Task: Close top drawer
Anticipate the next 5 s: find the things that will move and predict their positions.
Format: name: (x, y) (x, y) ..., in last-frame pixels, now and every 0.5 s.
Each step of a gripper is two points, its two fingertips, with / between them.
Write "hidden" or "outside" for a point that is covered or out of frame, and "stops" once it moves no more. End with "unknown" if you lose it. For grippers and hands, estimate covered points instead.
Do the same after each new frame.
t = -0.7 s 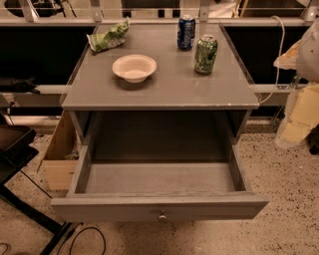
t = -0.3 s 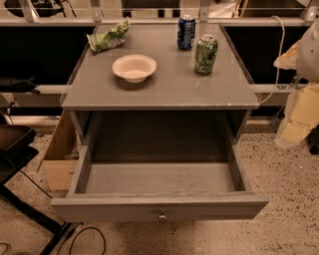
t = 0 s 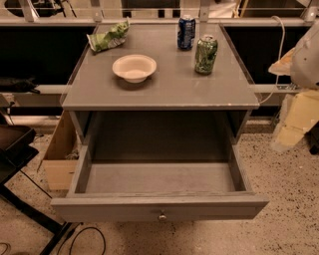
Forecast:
gray top drawer with metal knob: (160, 167) (160, 167) (160, 167) (160, 167) (160, 167) (160, 167) (160, 167) (160, 167) (160, 164) (160, 158) (160, 148)
robot gripper with yellow fingers: (269, 70)/(277, 148) (268, 101)/(278, 178) (266, 140)/(274, 218) (264, 180)/(267, 252) (259, 196)/(259, 253) (250, 206)/(249, 253) (236, 219)/(233, 253) (220, 227)/(218, 247) (209, 221)/(209, 229) (201, 210)/(202, 215) (196, 193)/(197, 197)

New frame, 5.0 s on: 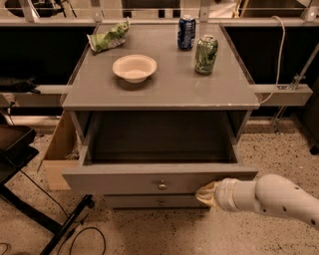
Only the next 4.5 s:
gray top drawer with metal knob: (160, 148) (160, 142) (160, 138) (160, 135) (160, 133) (160, 133) (160, 129) (160, 125) stops
robot gripper with yellow fingers: (196, 193)/(197, 197) (194, 181)/(194, 185) (191, 173)/(191, 177) (187, 167)/(188, 171) (187, 165)/(187, 168) (187, 163)/(186, 170) (191, 155)/(185, 182) (193, 149)/(185, 188) (189, 157)/(184, 177) (185, 164)/(184, 170)

